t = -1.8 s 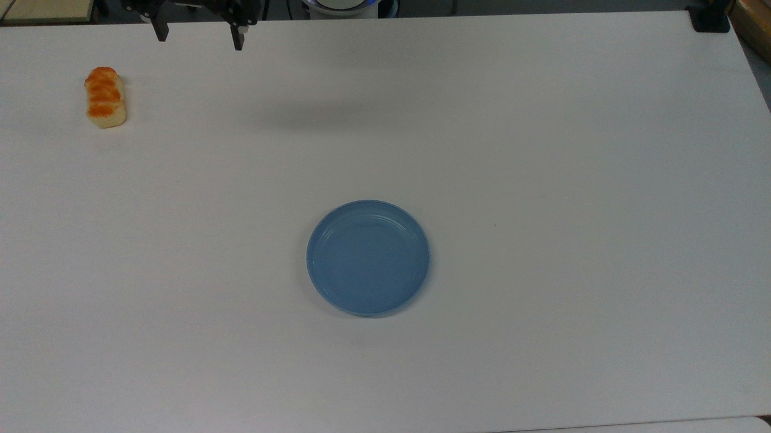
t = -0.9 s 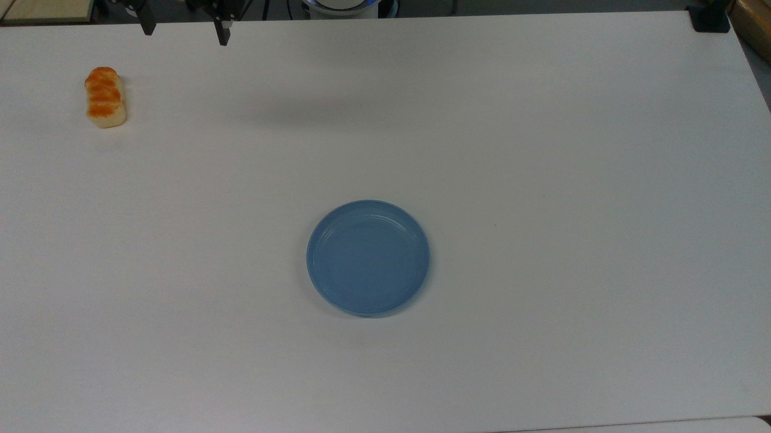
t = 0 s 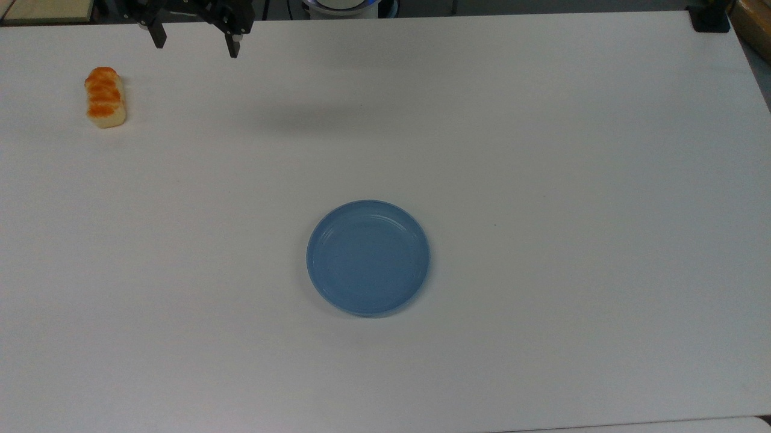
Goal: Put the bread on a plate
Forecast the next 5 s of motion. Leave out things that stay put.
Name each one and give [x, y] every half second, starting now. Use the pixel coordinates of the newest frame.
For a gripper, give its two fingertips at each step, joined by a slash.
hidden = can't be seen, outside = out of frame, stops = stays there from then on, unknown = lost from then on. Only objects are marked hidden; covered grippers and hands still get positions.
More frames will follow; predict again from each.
toy bread loaf: [105, 97] [105, 97] [105, 97] [105, 97] [105, 97] [105, 97] [105, 97] [105, 97] [105, 97] [109, 99] [129, 108]
gripper: [166, 48]/[233, 57] [166, 55]/[233, 64] [176, 59]/[244, 67] [176, 59]/[243, 68] [130, 46]/[198, 47] [64, 32]/[124, 29] [59, 59]/[114, 54] [66, 70]/[117, 67] [83, 99]/[130, 96] [98, 105]/[122, 104] [121, 110]/[135, 110]

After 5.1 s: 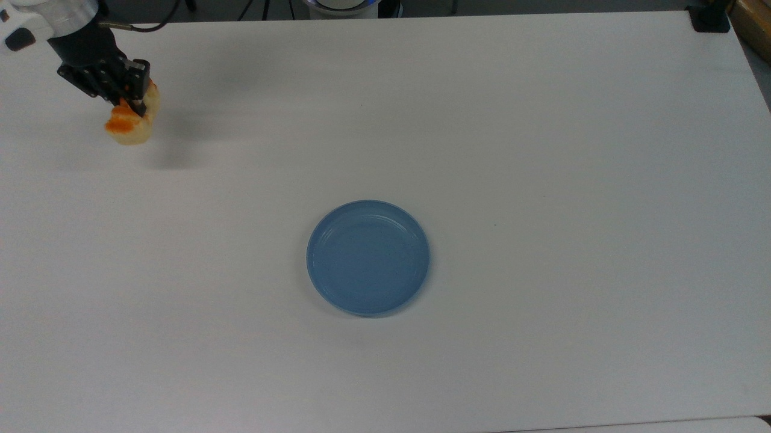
toy bread loaf: [134, 111] [226, 152] [317, 195] [349, 225] [362, 248] [365, 255] stops
gripper: [130, 117]/[143, 117] [216, 153]/[229, 156] [314, 196]/[324, 201] [347, 231]/[357, 233] [356, 249]/[367, 250] [356, 259]/[378, 263] [331, 248]/[386, 258] [262, 151]/[321, 170] [208, 43]/[274, 59] [220, 16]/[285, 30] [199, 34]/[267, 41]

